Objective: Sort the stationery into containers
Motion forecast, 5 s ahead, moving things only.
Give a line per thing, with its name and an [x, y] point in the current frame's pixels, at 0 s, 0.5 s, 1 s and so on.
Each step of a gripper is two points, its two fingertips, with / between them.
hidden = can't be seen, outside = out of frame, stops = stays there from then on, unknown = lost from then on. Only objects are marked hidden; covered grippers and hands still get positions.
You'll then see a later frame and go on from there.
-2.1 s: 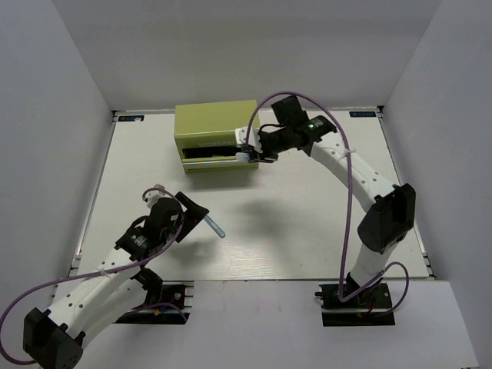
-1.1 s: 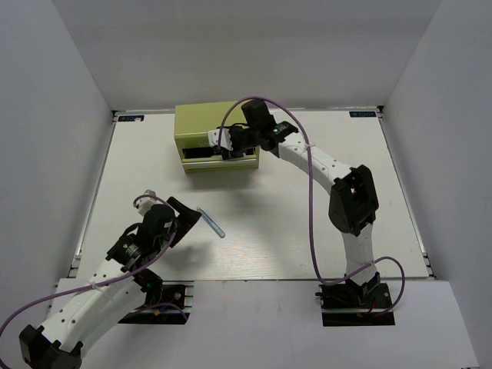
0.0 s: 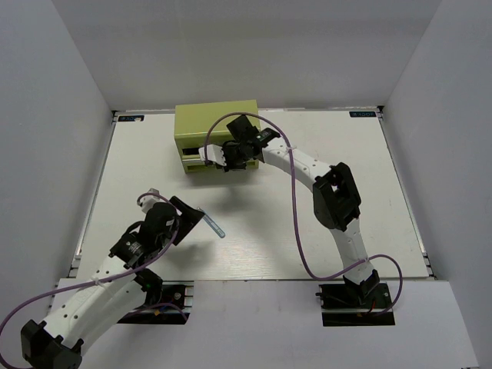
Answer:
robot's left gripper: [189, 227]/[202, 213] [195, 221]/[207, 208] [210, 199]/[211, 199] [216, 172]/[219, 160] [218, 168]/[220, 160] [217, 161]/[218, 154] [218, 160]/[219, 153] [219, 157]/[219, 153] [219, 157]/[219, 153] [219, 162]/[219, 159] [220, 172]/[220, 169]
robot's right gripper: [225, 168]/[225, 168] [225, 150]/[225, 150] [239, 176]/[239, 150] [252, 138]/[253, 136] [250, 128]/[251, 125] [245, 126]/[247, 122] [242, 131]/[246, 123] [242, 135]/[246, 125] [239, 139]/[245, 122] stops

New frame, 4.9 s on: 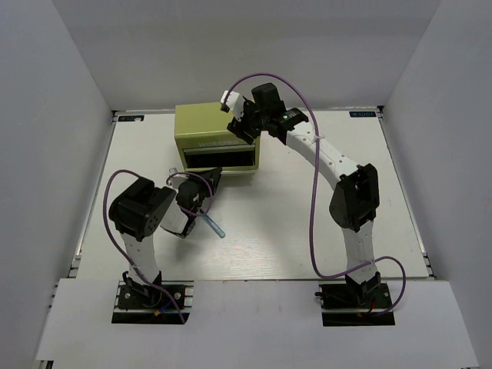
robot's left gripper: [219, 171]/[220, 168] [221, 175]/[224, 163] [219, 193]/[224, 179] [188, 215]/[203, 202] [153, 222]/[170, 204] [144, 232]/[160, 212] [147, 233]/[163, 213] [156, 230]/[172, 212] [162, 227]/[178, 209] stops
robot's right gripper: [238, 135]/[245, 120] [242, 143]/[251, 122] [255, 155]/[265, 134] [236, 199]/[237, 190] [213, 231]/[217, 218] [208, 231]/[214, 218] [213, 222]/[214, 220] [226, 192]/[226, 190] [216, 158]/[216, 156] [221, 171]/[219, 151] [220, 174]/[220, 174]

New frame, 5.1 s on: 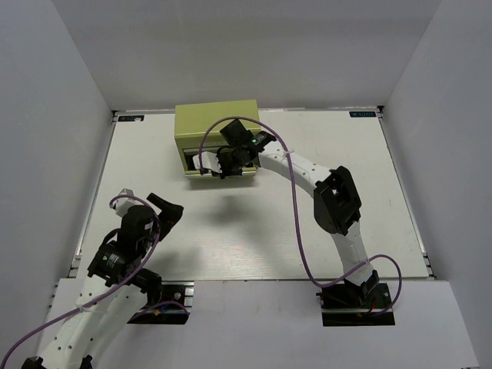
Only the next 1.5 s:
robot's right gripper: [220, 176]/[220, 176] [222, 182]/[222, 182] [226, 160]/[226, 160] [231, 177]/[232, 172]

